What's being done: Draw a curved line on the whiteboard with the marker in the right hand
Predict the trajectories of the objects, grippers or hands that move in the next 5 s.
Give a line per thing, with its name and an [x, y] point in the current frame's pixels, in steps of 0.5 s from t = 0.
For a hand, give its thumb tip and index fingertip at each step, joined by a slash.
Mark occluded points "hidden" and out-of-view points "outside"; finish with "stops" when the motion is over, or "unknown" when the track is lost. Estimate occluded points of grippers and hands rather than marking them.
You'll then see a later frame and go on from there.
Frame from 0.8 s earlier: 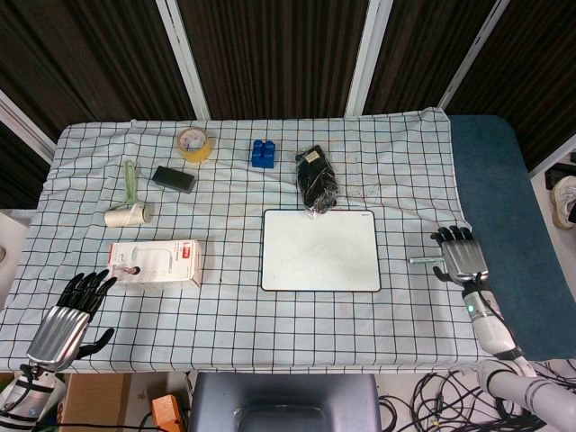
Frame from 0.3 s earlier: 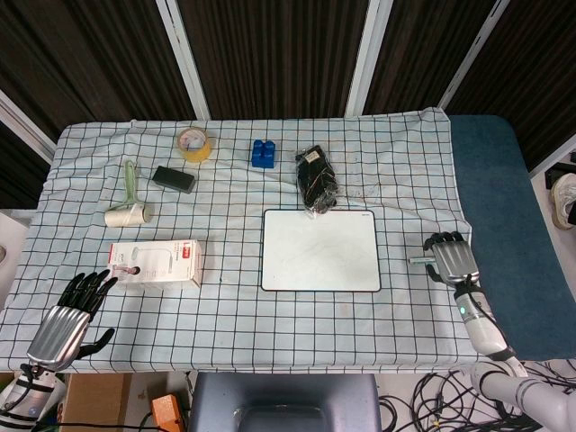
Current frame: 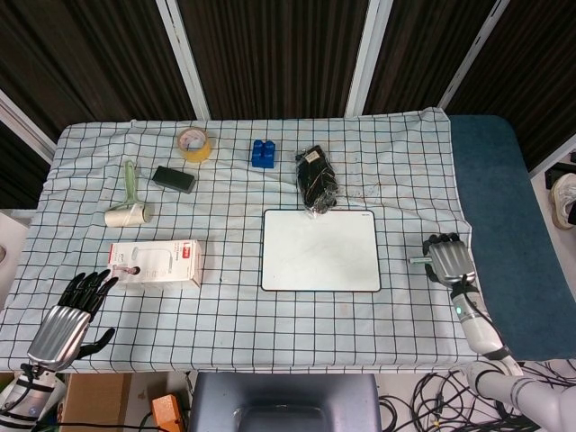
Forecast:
pale green marker: [433, 259] [433, 262] [431, 261] [429, 259] [417, 251] [378, 231] [331, 229] [324, 235] [333, 248] [344, 253] [343, 248]
right robot hand: [428, 265]/[425, 254] [427, 266]/[425, 257] [425, 265]/[423, 257] [423, 262]/[422, 254] [411, 252]/[413, 245] [373, 229]/[377, 225] [326, 226]/[330, 223] [319, 234]/[323, 230] [328, 248]/[331, 242] [338, 253]/[341, 248] [337, 247]/[339, 243]

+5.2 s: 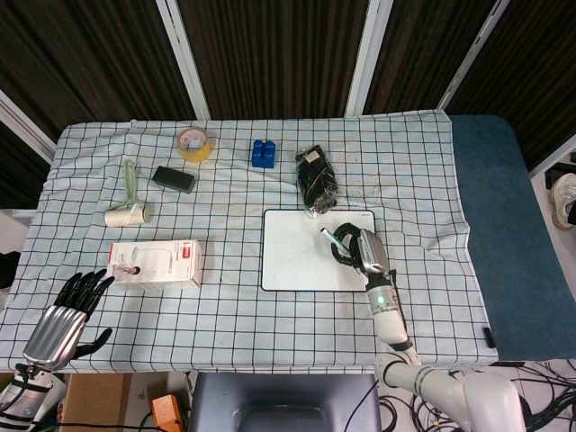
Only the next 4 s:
pale green marker: [339, 245] [335, 247] [335, 247] [338, 248] [349, 241] [372, 232] [409, 250] [430, 274] [428, 275]
right robot hand: [333, 245]/[336, 240] [327, 247]/[330, 243] [327, 247]/[330, 243] [330, 248]/[333, 243] [342, 241]/[345, 236] [365, 232]/[367, 227] [402, 253]/[402, 245] [425, 280]/[423, 265] [431, 288]/[427, 247]

